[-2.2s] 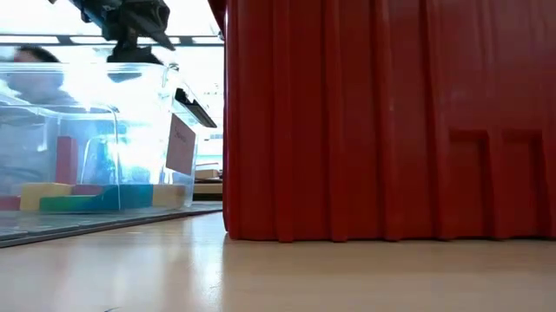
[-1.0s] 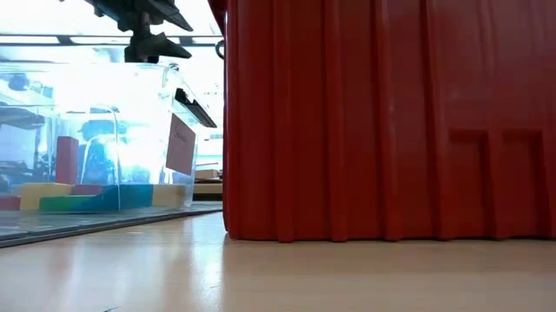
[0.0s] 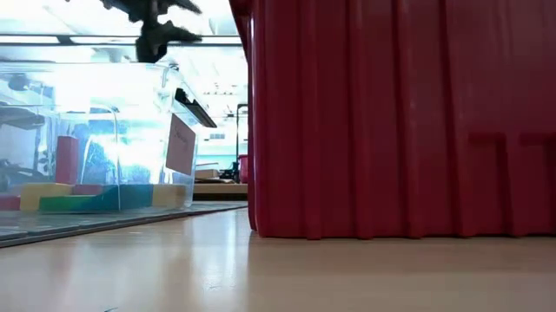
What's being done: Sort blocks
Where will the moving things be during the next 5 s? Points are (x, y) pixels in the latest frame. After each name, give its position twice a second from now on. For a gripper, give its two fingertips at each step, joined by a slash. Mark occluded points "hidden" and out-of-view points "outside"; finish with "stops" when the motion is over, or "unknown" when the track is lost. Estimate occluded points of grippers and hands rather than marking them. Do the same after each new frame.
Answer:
green block: hidden hidden hidden hidden hidden hidden (179, 7) (153, 69) (129, 148) (124, 196) (124, 196)
black gripper: (202, 12)/(202, 38) outside outside outside outside outside (198, 0)/(204, 5) (184, 37)/(182, 51) (174, 66)/(166, 91) (175, 69)/(166, 101) (173, 69)/(164, 103)

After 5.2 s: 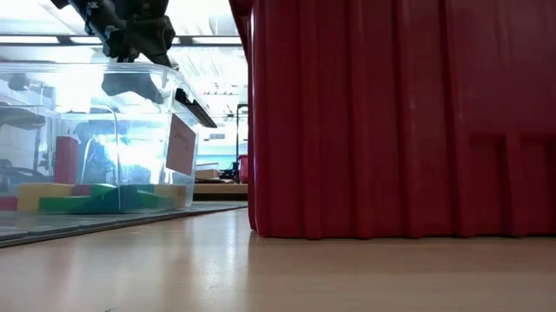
black gripper: (173, 69)/(163, 103) (169, 70)/(161, 105) (166, 71)/(158, 106) (163, 75)/(156, 107) (161, 80)/(154, 108) (161, 79)/(153, 108) (161, 78)/(153, 108) (167, 72)/(159, 100) (196, 45)/(192, 64) (226, 17)/(225, 28) (243, 0)/(245, 7)

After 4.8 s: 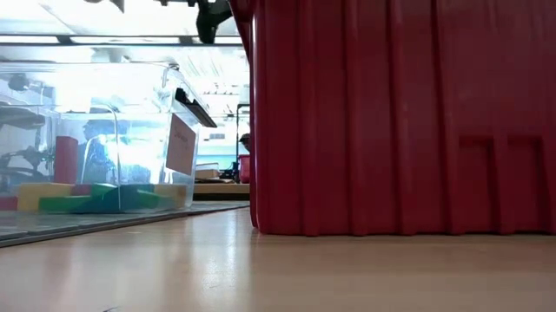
red plastic crate: (415, 113) (415, 113) (415, 113) (415, 113) (415, 113) (415, 113) (415, 113) (415, 113) (415, 113) (415, 113) (376, 113)
green block: (124, 196) (124, 196) (124, 196) (124, 196) (129, 198) (134, 200) (139, 202) (139, 202) (139, 202) (139, 202) (128, 202)
green block: hidden hidden hidden (196, 2) (171, 59) (145, 117) (120, 174) (120, 174) (120, 174) (120, 174) (111, 174)
long red block: (66, 169) (66, 169) (66, 169) (66, 169) (65, 169) (64, 170) (63, 170) (63, 170) (63, 170) (63, 170) (52, 170)
yellow block: (44, 197) (44, 197) (44, 197) (44, 197) (44, 197) (44, 197) (44, 197) (44, 197) (44, 197) (44, 197) (29, 197)
green block: (71, 204) (71, 204) (71, 204) (71, 204) (71, 204) (71, 204) (71, 204) (71, 204) (71, 204) (71, 204) (56, 205)
black gripper: (243, 0)/(245, 7) outside outside outside outside outside (169, 24)/(168, 28) (177, 15)/(176, 19) (182, 13)/(182, 22) (187, 14)/(189, 27) (190, 18)/(192, 36)

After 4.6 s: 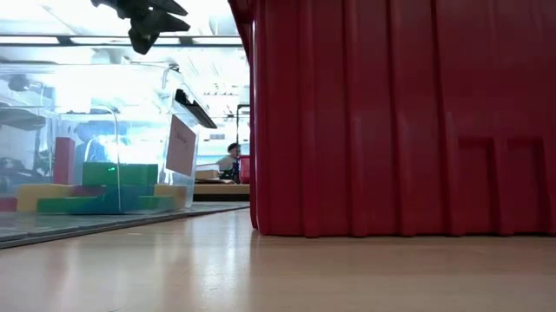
red plastic crate: (415, 113) (366, 113) (351, 113) (356, 114) stops
clear plastic bin: (91, 139) (79, 139) (64, 139) stops
green block: (139, 202) (125, 202) (109, 202) stops
green block: (120, 174) (109, 174) (90, 174) stops
long red block: (63, 170) (49, 170) (30, 173) (22, 180) hidden hidden hidden hidden hidden hidden hidden
yellow block: (44, 197) (26, 197) (13, 197) stops
green block: (71, 204) (53, 205) (34, 206) (29, 206) stops
black gripper: (188, 14)/(190, 28) (190, 19)/(192, 38) (190, 25)/(191, 45) (186, 23)/(188, 42) (182, 4)/(184, 22) outside outside outside (124, 15)/(121, 18) (94, 13)/(92, 16) (64, 10)/(62, 14)

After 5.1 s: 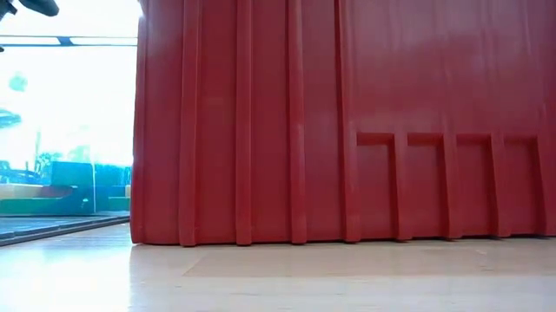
black gripper: (58, 10)/(56, 14) (57, 3)/(54, 8) outside outside outside outside outside outside (128, 21)/(126, 25) (130, 24)/(128, 29) (132, 28)/(131, 33)

